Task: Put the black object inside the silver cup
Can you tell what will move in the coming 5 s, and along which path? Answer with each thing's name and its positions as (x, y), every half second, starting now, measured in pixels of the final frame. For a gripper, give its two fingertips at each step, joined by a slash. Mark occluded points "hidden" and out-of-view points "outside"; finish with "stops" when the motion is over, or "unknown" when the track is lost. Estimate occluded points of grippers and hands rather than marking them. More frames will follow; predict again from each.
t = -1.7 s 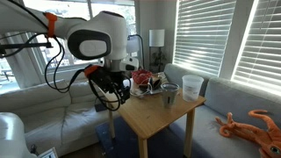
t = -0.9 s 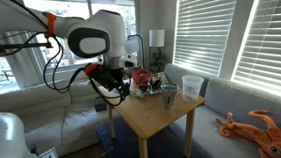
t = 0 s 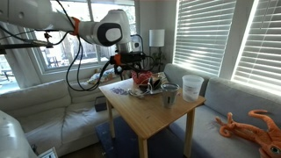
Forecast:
gripper: (138, 78)/(123, 80) (140, 79)/(126, 81) (138, 82)/(125, 85) (141, 84)/(130, 88) (145, 84)/(135, 88) (145, 85)/(138, 88) (145, 88)/(141, 89) stops

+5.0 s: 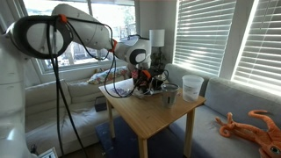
small black object: hidden hidden hidden (144, 88) (144, 83) (147, 74) (160, 67) (169, 75) hidden hidden hidden
gripper: (147, 88)/(139, 90) (146, 88)/(140, 89) (146, 89)/(141, 90) (146, 89)/(142, 90) (145, 83)/(141, 84) (146, 72)/(141, 74) (163, 63)/(157, 64) (175, 69)/(169, 70) (173, 77)/(167, 77) (173, 85)/(166, 85) (175, 81)/(164, 81)

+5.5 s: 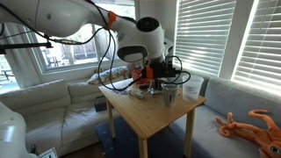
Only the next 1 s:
gripper: (166, 74)/(154, 75) (149, 74)/(134, 72) (137, 75)/(124, 70)

